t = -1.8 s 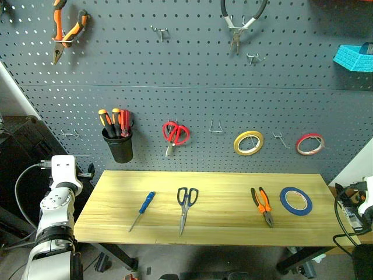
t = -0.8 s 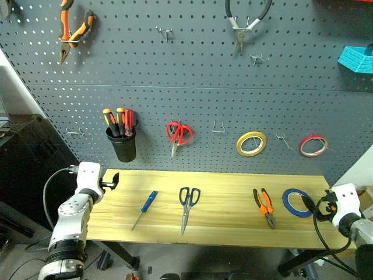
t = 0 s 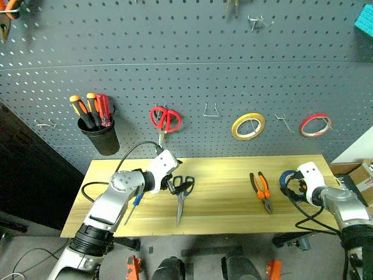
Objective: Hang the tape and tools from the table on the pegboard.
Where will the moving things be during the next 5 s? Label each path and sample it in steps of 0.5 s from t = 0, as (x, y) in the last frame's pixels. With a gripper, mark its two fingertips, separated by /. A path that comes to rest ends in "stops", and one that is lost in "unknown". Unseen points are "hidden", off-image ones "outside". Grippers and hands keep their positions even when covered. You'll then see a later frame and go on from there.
blue tape roll: (296, 186) (299, 184) (322, 171) (320, 139) (303, 122) (288, 122) (287, 122) (284, 122) (284, 121) (287, 121) (289, 121)
orange and black pliers: (262, 192) (265, 190) (267, 189) (266, 188) (266, 188) (266, 187) (265, 187) (262, 186) (256, 174) (230, 120) (203, 66)
blue-handled scissors: (182, 197) (183, 192) (183, 191) stops
blue screwdriver: (136, 202) (137, 199) (137, 197) (138, 196) (138, 196) (138, 195) (137, 196) (135, 197) (134, 197) (136, 195) (137, 193)
left gripper: (182, 162)/(194, 183) (193, 170)/(202, 195) (207, 170)/(214, 198) (217, 160)/(224, 190) (217, 150)/(225, 180) (205, 150)/(212, 177) (194, 157)/(200, 183) (195, 158)/(201, 184) (191, 157)/(199, 182) (177, 140)/(190, 162) (162, 124)/(182, 142)
right gripper: (281, 189)/(301, 180) (286, 185)/(299, 179) (307, 181)/(313, 177) (300, 154)/(305, 150) (281, 143)/(295, 136) (262, 160)/(284, 153) (253, 183)/(272, 180) (257, 188)/(268, 186) (254, 180)/(260, 179) (227, 131)/(233, 129) (199, 82)/(206, 79)

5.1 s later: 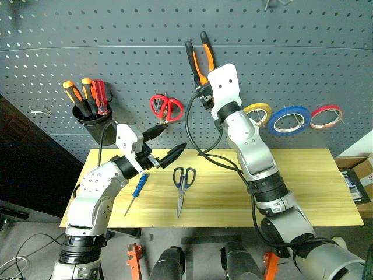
orange and black pliers: (202, 66) (213, 80) (220, 92) (218, 94) (219, 94) stops
blue-handled scissors: (183, 189) (183, 189) (183, 189) (183, 189) (184, 189) (177, 188) (177, 167) (171, 134) (167, 120) (167, 115) (169, 115)
left gripper: (168, 125)/(187, 143) (167, 129)/(186, 144) (166, 139)/(186, 149) (174, 181)/(193, 186) (174, 190)/(194, 192) (174, 190)/(178, 191) (171, 174)/(177, 176) (164, 146)/(170, 149) (159, 136)/(167, 141) (155, 139)/(175, 150) (131, 169)/(152, 174)
right gripper: (199, 82)/(206, 79) (200, 99)/(217, 95) (200, 119)/(224, 113) (195, 167)/(212, 152) (199, 177)/(216, 160) (209, 183)/(226, 166) (232, 176)/(249, 156) (231, 167)/(248, 146) (230, 162)/(247, 139) (221, 157)/(238, 132) (213, 171)/(230, 151)

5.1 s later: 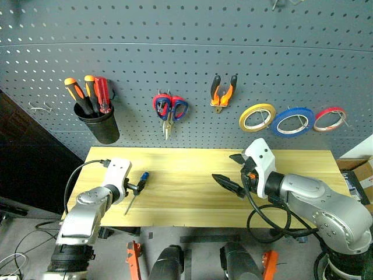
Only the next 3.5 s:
blue screwdriver: (138, 191) (136, 192) (134, 179) (126, 118) (87, 51) (75, 76) hidden (91, 117)
left gripper: (125, 177)/(146, 180) (126, 187)/(143, 191) (132, 175)/(138, 177) (124, 114)/(131, 117) (84, 51)/(93, 53) (73, 80)/(85, 81) (76, 94)/(108, 96) (100, 136)/(131, 140)
right gripper: (212, 174)/(228, 156) (200, 184)/(216, 162) (202, 183)/(216, 158) (203, 170)/(215, 139) (207, 159)/(221, 130) (208, 159)/(222, 129) (211, 157)/(224, 128) (223, 161)/(238, 135)

